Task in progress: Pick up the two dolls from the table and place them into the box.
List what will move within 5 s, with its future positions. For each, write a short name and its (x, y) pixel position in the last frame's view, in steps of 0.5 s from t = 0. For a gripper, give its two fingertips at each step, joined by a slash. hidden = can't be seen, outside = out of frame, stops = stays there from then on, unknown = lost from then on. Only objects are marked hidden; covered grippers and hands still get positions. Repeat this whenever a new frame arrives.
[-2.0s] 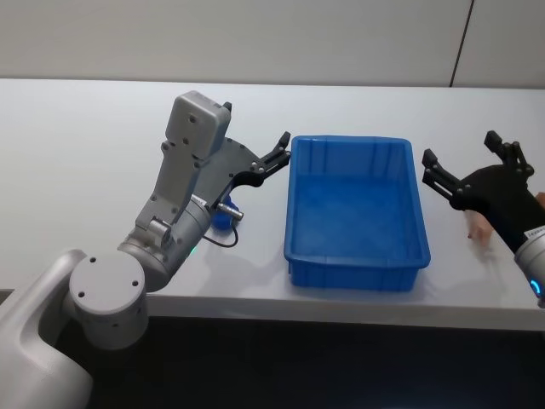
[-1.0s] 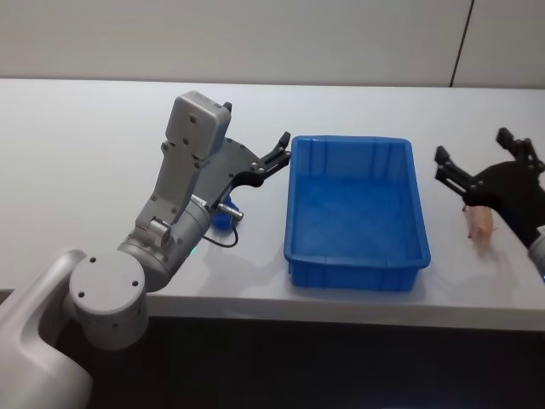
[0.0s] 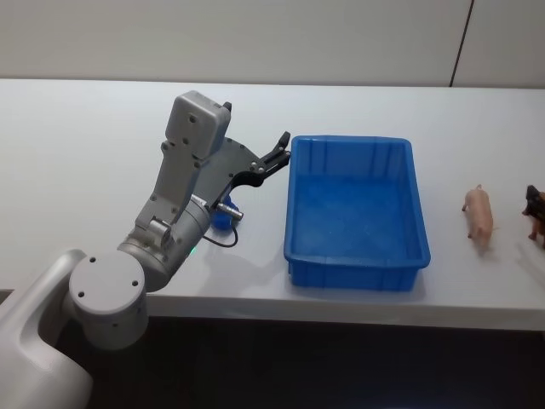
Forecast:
brown toy lion: (539, 215) (539, 215) (539, 215) (539, 212) (507, 186) (475, 159) (444, 133) (372, 192) (345, 216) stops
right gripper: (531, 188)/(543, 175) (537, 210)/(543, 199) (533, 216)/(543, 204) (538, 213)/(543, 208) (505, 192)/(517, 180) (472, 170)/(489, 153) (439, 149)/(462, 125) (394, 164)/(429, 135) (394, 177)/(437, 148) (424, 188)/(472, 163) (449, 207)/(499, 186)

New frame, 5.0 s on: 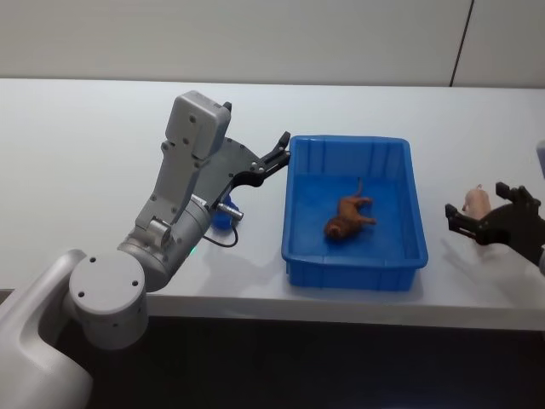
brown toy lion: (348, 217) (348, 217) (348, 217) (348, 217) (348, 217) (348, 217) (346, 217) (336, 213) stops
pink toy pig: (479, 216) (479, 216) (479, 216) (480, 212) (480, 186) (456, 148) (408, 148) (386, 209) (381, 222) stops
left gripper: (227, 104)/(287, 134) (227, 104)/(287, 134) (227, 104)/(287, 134) (227, 104)/(287, 134) (227, 104)/(287, 134) (227, 104)/(287, 134) (227, 104)/(287, 134) (227, 104)/(287, 134) (227, 104)/(287, 134) (225, 105)/(284, 135) (217, 120)/(274, 150)
right gripper: (449, 207)/(499, 186) (459, 222)/(510, 201) (459, 226)/(504, 210) (468, 218)/(495, 209) (469, 193)/(495, 185) (446, 160)/(471, 147) (398, 152)/(424, 131) (364, 160)/(405, 128) (395, 162)/(441, 130) (427, 164)/(476, 135) (439, 167)/(489, 138)

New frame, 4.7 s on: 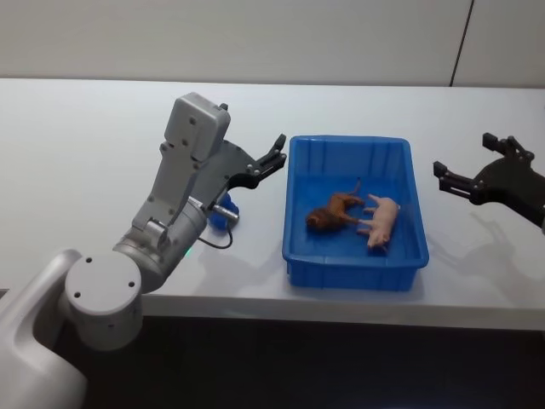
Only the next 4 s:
blue pawn-shaped toy: (223, 212) (223, 212) (223, 212) (223, 212) (223, 212) (224, 209) (225, 204) (250, 160) (314, 124)
left gripper: (224, 106)/(283, 136) (213, 130)/(268, 159) (201, 154)/(253, 181) (198, 172)/(247, 197) (201, 185)/(246, 207) (207, 191)/(245, 208) (213, 195)/(244, 205) (237, 153)/(268, 161) (303, 111)/(337, 129)

